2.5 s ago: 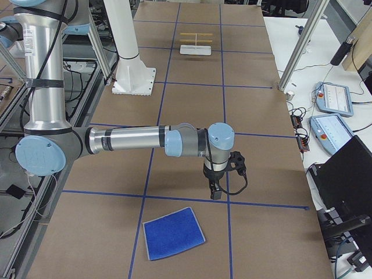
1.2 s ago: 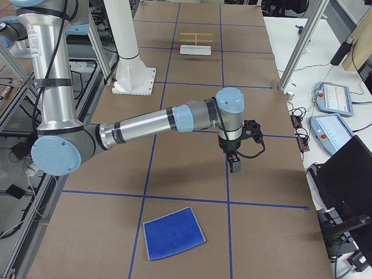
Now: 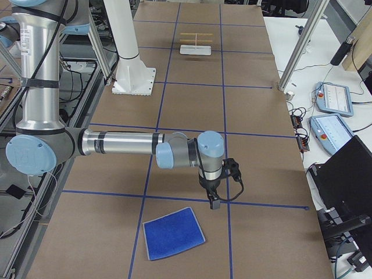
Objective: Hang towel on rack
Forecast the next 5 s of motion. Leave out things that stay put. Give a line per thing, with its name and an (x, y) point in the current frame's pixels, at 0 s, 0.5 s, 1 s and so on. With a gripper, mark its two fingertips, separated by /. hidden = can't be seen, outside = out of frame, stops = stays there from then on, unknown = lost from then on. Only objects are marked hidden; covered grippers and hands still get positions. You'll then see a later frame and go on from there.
blue towel: (173, 233) (173, 233) (173, 233) (173, 233) (173, 233) (173, 233) (173, 233) (176, 233) (184, 231) (197, 213) (224, 166)
robot's right gripper: (205, 200)/(211, 219) (194, 215)/(199, 236) (188, 221)/(194, 241) (188, 225)/(193, 245) (189, 230)/(193, 249) (193, 235)/(197, 252) (199, 239)/(199, 244) (201, 236)/(201, 236) (211, 223)/(211, 223) (234, 194)/(234, 194) (249, 148)/(249, 149)

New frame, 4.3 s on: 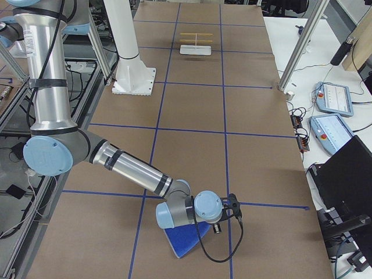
blue towel: (187, 231) (214, 184) (239, 139) (234, 113) (229, 89) (219, 76) (209, 64) (205, 58) stops
robot's left gripper: outside outside outside outside (225, 9)/(231, 6) (224, 22)/(231, 19) (219, 31)/(227, 28) (215, 39)/(222, 37) (211, 44)/(218, 42) (212, 45)/(218, 44) (215, 45)/(215, 45)
robot's right gripper: (224, 207)/(224, 207) (246, 168)/(246, 168) (247, 119)/(247, 119) (237, 89)/(237, 89) (234, 70)/(234, 70) (224, 55)/(224, 55) (211, 46)/(211, 47) (206, 43)/(206, 43) stops

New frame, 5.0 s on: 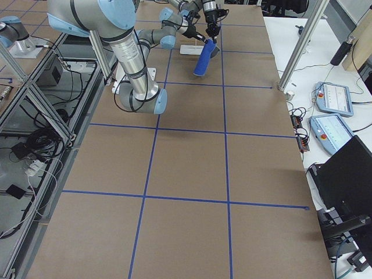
blue towel: (206, 56) (205, 55) (209, 54) (209, 53) (206, 49) (205, 43) (207, 42) (208, 42) stops
robot's left gripper: (215, 45)/(215, 45) (215, 44)/(215, 44) (214, 43)/(214, 43) (211, 38)/(211, 38) (207, 32)/(207, 32) (207, 30)/(207, 30) (211, 27)/(211, 27) (212, 26)/(212, 27) (212, 18)/(213, 21) (214, 2)/(212, 8) outside/(207, 4)
robot's right gripper: (207, 42)/(207, 42) (207, 41)/(207, 41) (202, 35)/(206, 39) (213, 44)/(220, 55) (233, 71)/(239, 83) (245, 99)/(254, 111) (248, 112)/(258, 125) (248, 121)/(258, 134) (245, 140)/(255, 155) (242, 159)/(252, 176) (238, 172)/(247, 191)

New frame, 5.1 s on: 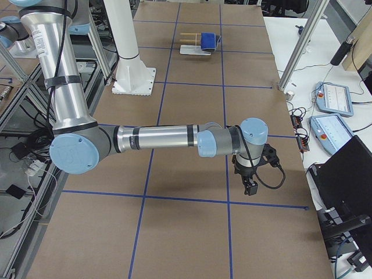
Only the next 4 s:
robot's right gripper: (236, 176)/(246, 195) (229, 190)/(238, 210) (226, 180)/(234, 200) (225, 177)/(232, 197) (221, 180)/(228, 200) (219, 180)/(226, 199) (216, 180)/(223, 199) stops

